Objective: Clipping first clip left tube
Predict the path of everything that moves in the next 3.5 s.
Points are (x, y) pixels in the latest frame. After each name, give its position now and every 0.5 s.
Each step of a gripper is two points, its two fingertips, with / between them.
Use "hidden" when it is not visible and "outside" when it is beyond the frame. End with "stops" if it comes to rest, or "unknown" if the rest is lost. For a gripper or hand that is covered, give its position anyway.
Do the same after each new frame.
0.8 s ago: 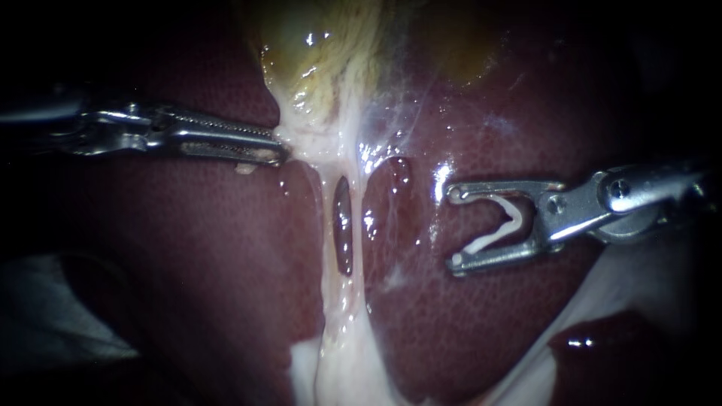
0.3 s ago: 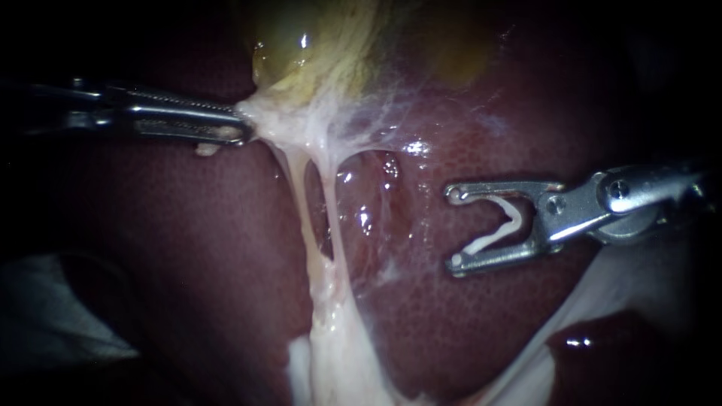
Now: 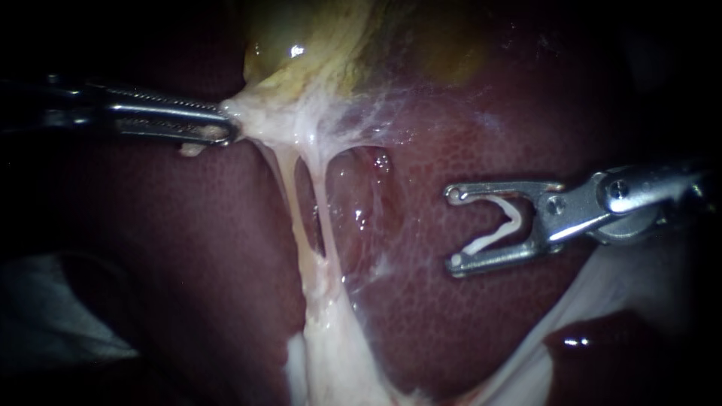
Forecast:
white surgical clip: (496, 226) (440, 246) (405, 252) (370, 257) (335, 263) (316, 286) (309, 294) (305, 291)
right gripper: (448, 194)/(450, 266) (391, 212)/(394, 289) (359, 220)/(361, 292) (327, 227)/(328, 296) (294, 235)/(296, 300) (273, 260)/(278, 327) (265, 273)/(269, 331) (261, 286)/(264, 314)

